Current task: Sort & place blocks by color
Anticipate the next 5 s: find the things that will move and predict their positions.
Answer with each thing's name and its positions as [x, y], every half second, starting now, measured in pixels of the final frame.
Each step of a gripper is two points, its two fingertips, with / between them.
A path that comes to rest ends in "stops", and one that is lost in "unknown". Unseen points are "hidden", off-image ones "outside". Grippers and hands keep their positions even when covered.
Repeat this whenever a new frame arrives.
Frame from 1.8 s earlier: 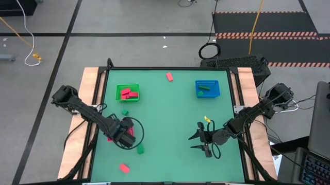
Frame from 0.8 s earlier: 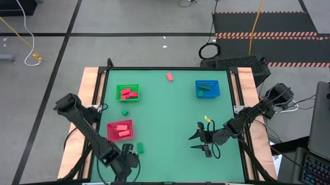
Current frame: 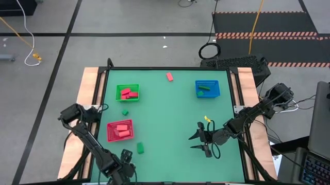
robot's left gripper: [129, 164]/[123, 176] [128, 163]/[123, 172] [125, 163]/[123, 168] [124, 139]/[124, 144] [117, 131]/[118, 138] [117, 124]/[119, 137] [141, 115]/[146, 121] [128, 102]/[134, 106] [121, 107]/[130, 113] stops
robot's right gripper: [190, 147]/[189, 140] [190, 147]/[189, 140] [190, 147]/[189, 139] [190, 147]/[189, 139] [190, 147]/[189, 139] [189, 145]/[188, 138] [188, 140]/[188, 133] [188, 141]/[188, 133] [189, 142]/[188, 135] [184, 129]/[185, 121] [182, 120]/[184, 113]

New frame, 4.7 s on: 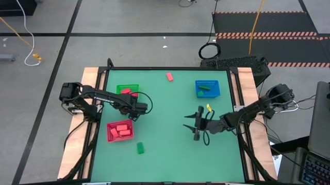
small green cube: hidden hidden hidden hidden hidden [167, 106] [161, 122] [155, 123] [151, 124] [151, 124] [163, 124]
robot's left gripper: [120, 107]/[129, 114] [121, 107]/[129, 114] [124, 109]/[129, 114] [126, 111]/[129, 113] [141, 106]/[144, 109] [172, 100]/[173, 104] [175, 101]/[176, 105] [166, 98]/[167, 100] [150, 104]/[151, 107] [139, 118]/[140, 122] [154, 120]/[155, 125]
robot's right gripper: [183, 124]/[184, 117] [182, 119]/[184, 112] [182, 119]/[184, 112] [183, 119]/[185, 112] [183, 119]/[185, 112] [181, 114]/[183, 108] [180, 116]/[184, 106] [176, 121]/[177, 110] [165, 126]/[166, 115] stops

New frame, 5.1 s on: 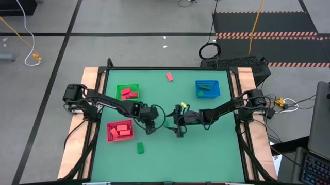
robot's left gripper: [154, 120]/[155, 124] [147, 118]/[149, 122] [149, 118]/[151, 123] [155, 115]/[157, 120] [158, 115]/[160, 120] [161, 91]/[164, 97] [162, 84]/[165, 88] [160, 85]/[163, 90] [158, 82]/[161, 87] [156, 81]/[159, 86] [154, 82]/[157, 87]
robot's right gripper: [165, 127]/[165, 116] [166, 128]/[166, 118] [166, 127]/[165, 117] [165, 127]/[165, 121] [165, 122]/[165, 118] [187, 95]/[189, 91] [205, 84]/[208, 82] [209, 81]/[213, 79] [206, 83]/[214, 78] [184, 79]/[190, 74] [170, 78]/[176, 73]

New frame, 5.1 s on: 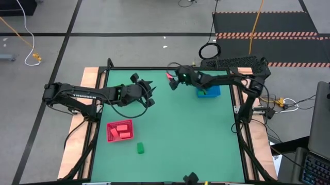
red block: [170, 77] [170, 77] [170, 77] [169, 76] [169, 75] [169, 76] [170, 77] [171, 78] [174, 81] [176, 89] [176, 90]
robot's left gripper: [153, 82]/[156, 87] [149, 83]/[152, 88] [149, 85]/[152, 90] [150, 86]/[153, 91] [149, 86]/[152, 91] stops
robot's right gripper: [169, 77]/[176, 72] [168, 79]/[175, 74] [168, 80]/[174, 76] [172, 79]/[172, 79] [168, 77]/[169, 77] [165, 72]/[171, 69] [164, 75]/[169, 72] [166, 79]/[170, 76] [170, 83]/[174, 80] [173, 92]/[176, 88] [173, 87]/[177, 83]

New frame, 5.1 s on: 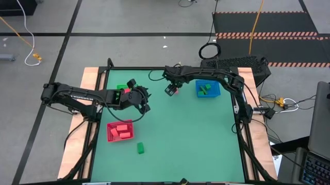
red block: [176, 90] hidden hidden [190, 105] hidden [190, 102] [190, 104] [189, 106] [188, 108] [186, 109] hidden
robot's right gripper: [172, 88]/[176, 84] [180, 102]/[183, 98] [186, 106]/[190, 102] [192, 113]/[194, 106] [194, 112]/[187, 103] [194, 105]/[186, 99] [192, 107]/[185, 102] [192, 107]/[189, 105] [189, 108]/[187, 107] [185, 106]/[184, 105] [182, 109]/[180, 102]

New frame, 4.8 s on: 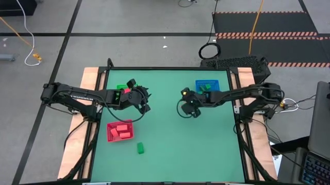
red block: hidden [186, 107] [186, 107] [186, 107] [183, 109] [177, 112] [174, 116] [174, 119] [174, 120] stops
robot's left gripper: [148, 89]/[151, 94] [148, 89]/[151, 94] [148, 89]/[151, 94] [148, 89]/[151, 94] [149, 89]/[152, 94] [163, 103]/[164, 109] [166, 111]/[165, 117] [168, 114]/[167, 117] [170, 118]/[168, 123] [176, 120]/[173, 127] [175, 122]/[175, 124]
robot's right gripper: [183, 106]/[181, 101] [183, 109]/[182, 103] [186, 110]/[184, 103] [187, 111]/[186, 104] [185, 112]/[185, 109] [175, 113]/[175, 109] [174, 119]/[173, 115] [175, 122]/[174, 119] stops

